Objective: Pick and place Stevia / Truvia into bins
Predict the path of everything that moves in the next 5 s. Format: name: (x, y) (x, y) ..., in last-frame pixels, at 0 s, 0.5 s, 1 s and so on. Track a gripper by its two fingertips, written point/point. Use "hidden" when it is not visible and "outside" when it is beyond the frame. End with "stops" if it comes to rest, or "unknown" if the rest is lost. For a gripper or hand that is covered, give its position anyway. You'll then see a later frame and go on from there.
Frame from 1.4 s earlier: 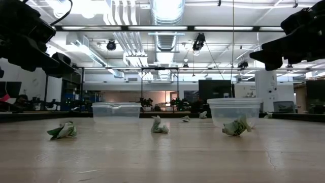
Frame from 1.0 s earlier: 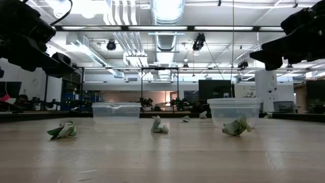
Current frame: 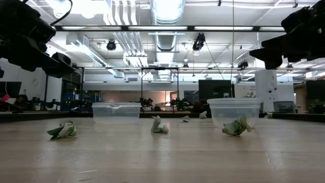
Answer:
robot's right gripper: (260, 46)/(249, 54) (259, 29)/(248, 40) outside outside outside outside outside outside (234, 21)/(210, 39) (251, 84)/(222, 94) (258, 129)/(228, 131)

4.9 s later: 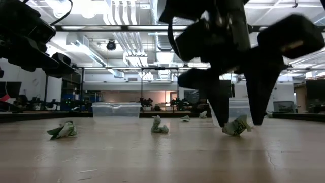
crumpled green and white sweetener packet: (237, 127) (232, 113) (227, 99) (221, 40) (223, 50) (222, 51) (222, 51) (222, 51) (224, 65) (234, 120) (241, 120)
robot's right gripper: (257, 122)/(228, 125) (253, 133)/(240, 134) (228, 101)/(228, 102) (221, 44)/(221, 44) (222, 54)/(222, 54) (222, 55)/(222, 55) (221, 54)/(221, 54) (222, 54)/(221, 54) (222, 54)/(222, 54) (223, 53)/(221, 55) (224, 52)/(220, 56)

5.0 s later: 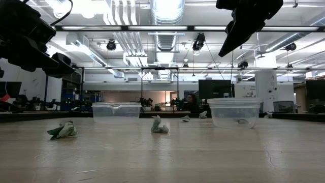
crumpled pale green sweetener packet: (158, 126) (158, 126) (158, 126) (158, 126) (158, 126) (158, 126) (158, 126) (158, 125) (157, 107) (160, 81) (186, 61)
robot's right gripper: (224, 52)/(220, 56) (224, 51)/(220, 57) (217, 55)/(211, 62) (194, 66)/(188, 72) (169, 86)/(164, 89) (158, 112)/(155, 113) (158, 131)/(155, 130) (161, 131)/(158, 130) (162, 132)/(162, 132) (161, 85)/(161, 85) (186, 63)/(186, 63)

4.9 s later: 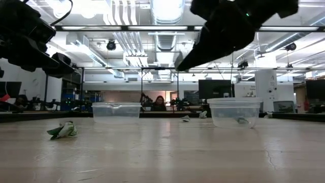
crumpled pale green sweetener packet: (181, 64) (207, 52) (224, 44) (228, 54) (228, 59) (228, 62) (228, 63) (226, 106) (226, 117) stops
robot's right gripper: (181, 69)/(181, 69) (205, 58)/(205, 58) (219, 45)/(219, 45) (223, 61)/(223, 61) (223, 65)/(223, 65) (223, 68)/(223, 68) (223, 68)/(223, 69) (223, 67)/(222, 71) (224, 67)/(221, 72) (212, 60)/(215, 65) (196, 74)/(200, 76)

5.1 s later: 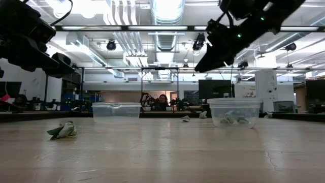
crumpled whitish sweetener packet: (185, 119) (185, 119) (185, 119) (185, 119) (185, 119) (185, 119) (183, 115) (174, 100) (168, 77) (171, 56) (180, 41)
robot's right gripper: (195, 71)/(199, 73) (190, 62)/(195, 64) (188, 88)/(191, 91) (179, 107)/(182, 108) (183, 118)/(186, 118) (184, 121)/(186, 120) (185, 120)/(185, 120) (172, 106)/(172, 106) (167, 76)/(167, 77) (174, 46)/(173, 47) (178, 37)/(177, 38)

